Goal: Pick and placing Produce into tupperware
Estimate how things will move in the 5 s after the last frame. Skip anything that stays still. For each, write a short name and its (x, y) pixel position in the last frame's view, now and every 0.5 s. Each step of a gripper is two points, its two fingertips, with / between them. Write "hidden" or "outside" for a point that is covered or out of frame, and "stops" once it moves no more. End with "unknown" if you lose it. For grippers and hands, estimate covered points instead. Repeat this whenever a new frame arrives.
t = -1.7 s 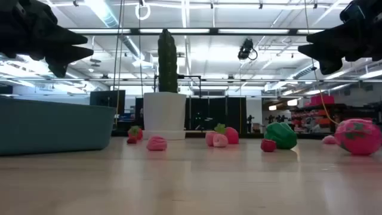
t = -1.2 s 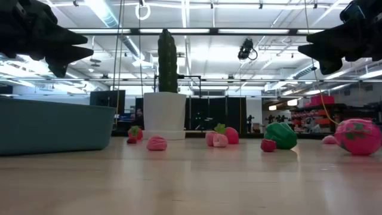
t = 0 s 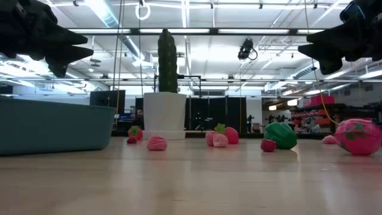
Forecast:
robot's left gripper: (92, 53)/(87, 42) (92, 53)/(87, 42) (93, 51)/(87, 40) (93, 44)/(88, 34) (95, 49)/(93, 45) (109, 82)/(109, 84) (126, 97)/(127, 99) (126, 114)/(127, 117) (131, 120)/(130, 124) (135, 127)/(134, 132) (137, 128)/(136, 134)
robot's right gripper: (307, 39)/(298, 49) (307, 39)/(298, 49) (307, 39)/(298, 49) (307, 39)/(298, 49) (307, 39)/(298, 49) (307, 40)/(298, 50) (303, 26)/(296, 40) (303, 23)/(296, 37) (303, 20)/(297, 34) (300, 23)/(295, 36) (300, 23)/(295, 36)

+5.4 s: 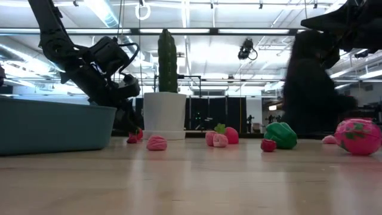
red toy fruit with green leaves: (135, 134) (135, 134) (135, 133) (135, 124) (137, 102) (114, 81) (68, 90) hidden hidden hidden hidden
robot's left gripper: (140, 124)/(138, 131) (140, 126)/(139, 130) (138, 127)/(138, 128) (142, 116)/(142, 116) (143, 77)/(143, 77) (122, 60)/(122, 60) (70, 68)/(70, 68) (65, 104)/(65, 104) (64, 118)/(63, 118) (70, 111)/(67, 110) (107, 31)/(105, 28)
robot's right gripper: (300, 23)/(295, 36) (300, 23)/(295, 36) (300, 23)/(295, 36) (300, 23)/(295, 36) (300, 24)/(295, 37) (300, 25)/(295, 39) (300, 25)/(295, 39) (300, 25)/(295, 39) (300, 26)/(294, 40) (300, 29)/(294, 45) (294, 74)/(298, 83)

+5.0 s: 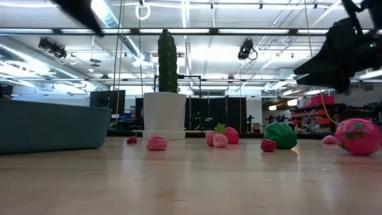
light pink toy fruit: (329, 140) (329, 140) (329, 140) (329, 140) (329, 140) (329, 140) (329, 140) (329, 140) (326, 140) (294, 139) (223, 91)
robot's left gripper: (107, 31)/(105, 28) (129, 11)/(129, 9) (132, 15)/(132, 14) (129, 17)/(129, 16) (128, 18)/(128, 17) (128, 18)/(128, 17) (128, 18)/(127, 18) (128, 18)/(127, 18) (127, 18)/(127, 17) (127, 18)/(127, 17) (130, 14)/(131, 14)
robot's right gripper: (294, 74)/(298, 83) (310, 83)/(317, 89) (327, 132)/(335, 130) (330, 139)/(341, 133) (322, 139)/(334, 134) (321, 138)/(335, 133) (321, 138)/(336, 134) (325, 144)/(340, 138) (323, 143)/(332, 140) (289, 139)/(293, 139) (219, 73)/(221, 77)

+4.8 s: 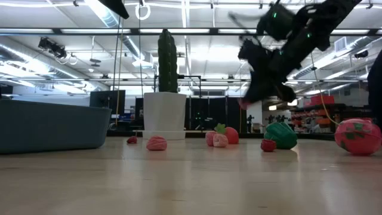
light pink toy fruit: (244, 103) (191, 72) (125, 76) (95, 93) hidden hidden hidden hidden hidden hidden hidden
robot's left gripper: (127, 18)/(127, 17) (131, 6)/(134, 6) outside outside outside (110, 23)/(115, 21) (119, 68)/(127, 66) (130, 91)/(136, 87) (132, 123)/(139, 121) (134, 126)/(141, 125) (133, 132)/(140, 131)
robot's right gripper: (239, 100)/(242, 103) (191, 68)/(193, 73) (117, 70)/(121, 75) (88, 92)/(93, 96) (87, 88)/(98, 96) (173, 51)/(177, 58) (234, 30)/(239, 32) (257, 39)/(262, 40) stops

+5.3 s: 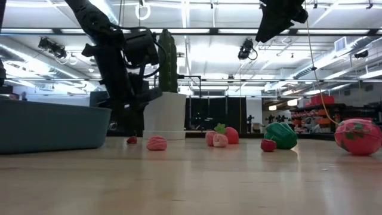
small dark red toy cherry: (132, 140) (126, 113) (120, 86) (74, 96) hidden hidden hidden hidden hidden hidden hidden
robot's left gripper: (133, 135)/(140, 134) (137, 133)/(137, 133) (146, 93)/(146, 93) (96, 89)/(96, 89) (88, 111)/(89, 111) (84, 115)/(87, 112) (119, 61)/(120, 56) (149, 105)/(149, 104) (155, 118)/(154, 116) (158, 136)/(158, 137) (155, 137)/(157, 138)
robot's right gripper: (257, 41)/(262, 42) (257, 41)/(262, 42) (257, 41)/(262, 42) (257, 41)/(262, 42) (257, 41)/(262, 42) (258, 43)/(262, 44) (236, 49)/(238, 56) (247, 73)/(249, 79) (243, 71)/(245, 76) stops

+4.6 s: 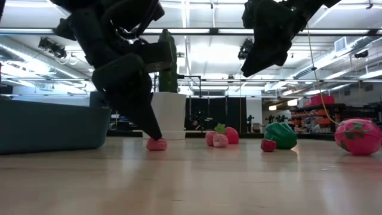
wrinkled pink toy fruit: (156, 143) (156, 143) (157, 143) (151, 134) (116, 88) hidden hidden hidden hidden hidden hidden
robot's left gripper: (158, 136)/(158, 137) (155, 137)/(157, 138) (155, 149)/(158, 152) (156, 148)/(157, 150) (130, 87)/(131, 84) (63, 94)/(64, 93) (68, 95)/(70, 92) (85, 92)/(90, 91) (89, 91)/(92, 90) stops
robot's right gripper: (242, 71)/(244, 76) (242, 71)/(244, 76) (242, 71)/(244, 76) (242, 71)/(244, 76) (242, 71)/(244, 76) (242, 71)/(244, 76) (242, 71)/(244, 76) (249, 75)/(249, 81) (269, 74)/(259, 78) (267, 106)/(252, 107) (266, 128)/(248, 124)

